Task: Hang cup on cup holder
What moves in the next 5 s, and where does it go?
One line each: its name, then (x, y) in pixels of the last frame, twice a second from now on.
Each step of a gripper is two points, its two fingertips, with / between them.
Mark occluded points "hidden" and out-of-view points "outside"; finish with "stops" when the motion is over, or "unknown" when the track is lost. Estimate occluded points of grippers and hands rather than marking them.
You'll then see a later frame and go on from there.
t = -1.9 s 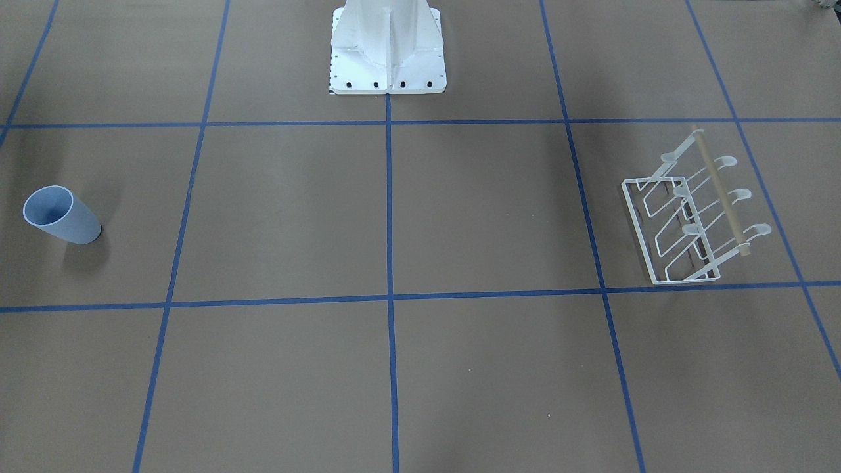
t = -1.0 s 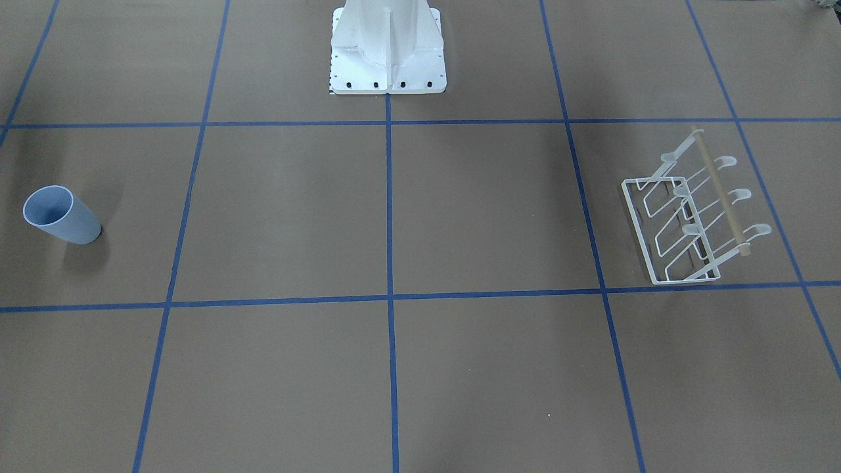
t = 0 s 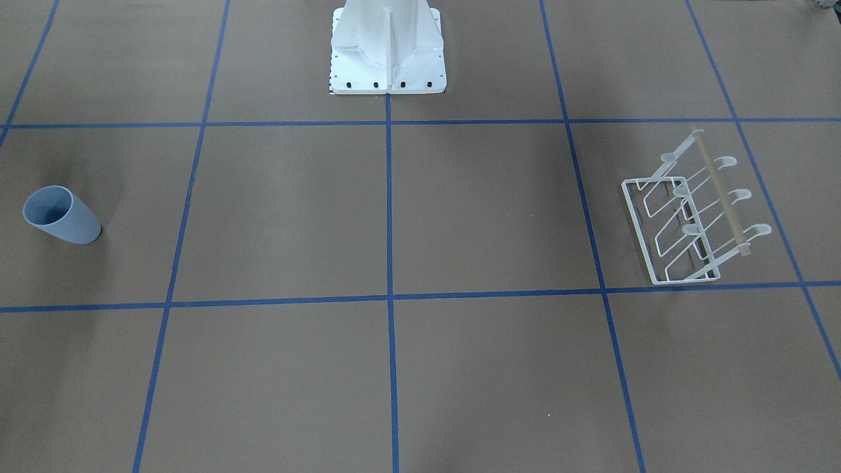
light blue cup: (62, 215) (62, 215) (62, 215) (75, 215) (88, 215) (115, 199) (155, 169) (193, 118) (258, 60) (322, 27) (381, 6)
robot's left gripper: outside outside outside outside outside outside outside/(820, 128) (755, 126)/(737, 88) (647, 70)/(637, 20) (527, 29)/outside (482, 7)/outside
robot's right gripper: outside (39, 210)/outside (49, 212)/(19, 226) (41, 216)/(39, 218) (47, 217)/(45, 218) (85, 214)/(83, 215) (124, 179)/(122, 181) (162, 131)/(161, 133) (228, 82)/(228, 85) (321, 27)/(322, 30) outside/(377, 1)

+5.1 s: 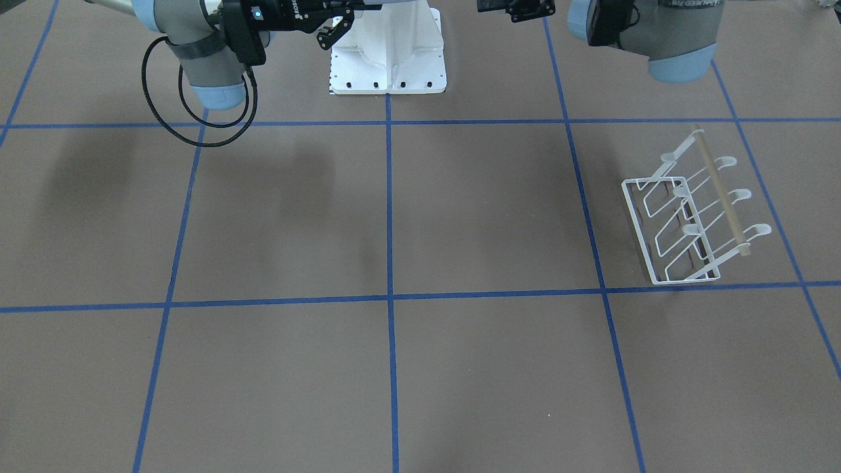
light blue cup: (397, 0) (416, 0) (427, 0) (430, 0) (432, 0) (433, 0) (439, 3) (469, 20) (500, 37) (581, 75) (661, 108)
robot's left gripper: (476, 3)/outside outside outside outside outside outside outside (475, 2)/outside (524, 43)/(521, 5) (611, 80)/(601, 45) (694, 108)/(679, 78)
robot's right gripper: outside/(386, 2) (403, 7)/(403, 10) (412, 6)/(412, 9) (414, 6)/(414, 9) outside/(415, 11) outside/(407, 22) outside/(351, 30) (286, 81)/(275, 125) (160, 188)/(131, 212) (54, 225)/(5, 241) outside

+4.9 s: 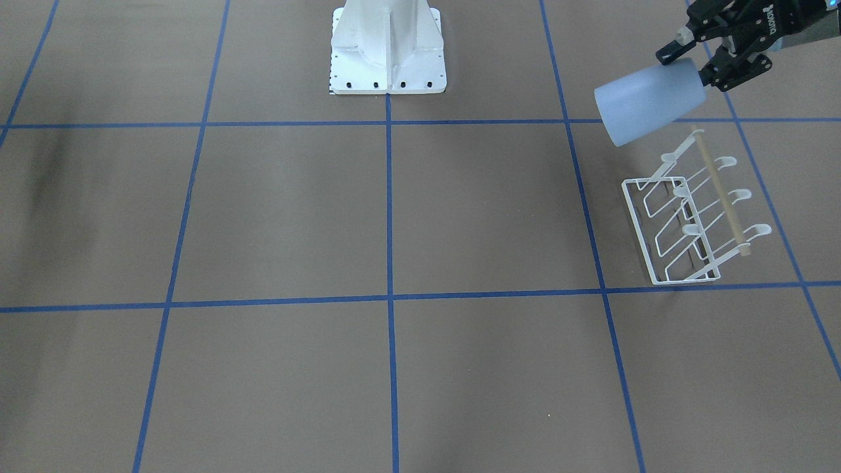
light blue cup: (648, 101) (695, 124) (740, 147) (744, 176) (730, 198) (732, 208) (724, 219) (704, 229) (683, 239) (679, 240) (676, 241)
robot's left gripper: (675, 101)/(662, 69) (734, 123)/(716, 96) (773, 144)/(749, 121) (785, 170)/(756, 154) (759, 188)/(727, 178) (766, 197)/(731, 191) (758, 206)/(723, 201) (723, 211)/(717, 210) (726, 208)/(703, 205) (776, 199)/(719, 192) outside/(804, 185)

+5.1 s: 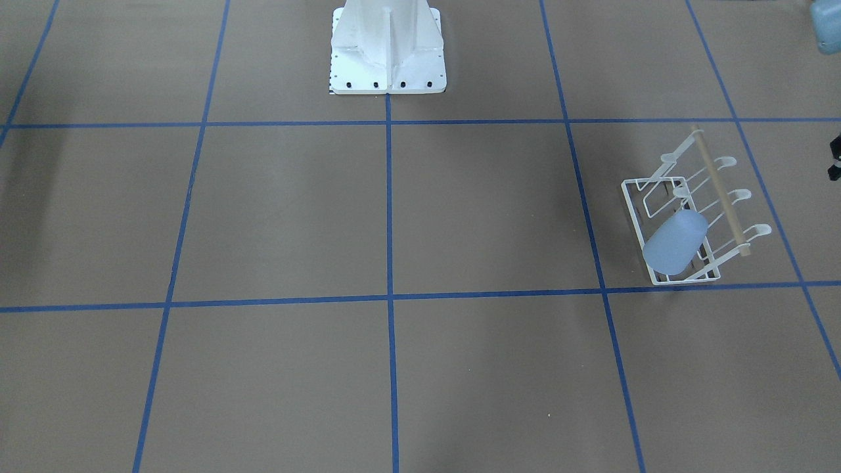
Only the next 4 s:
robot's left gripper: outside/(832, 183) outside outside outside stops

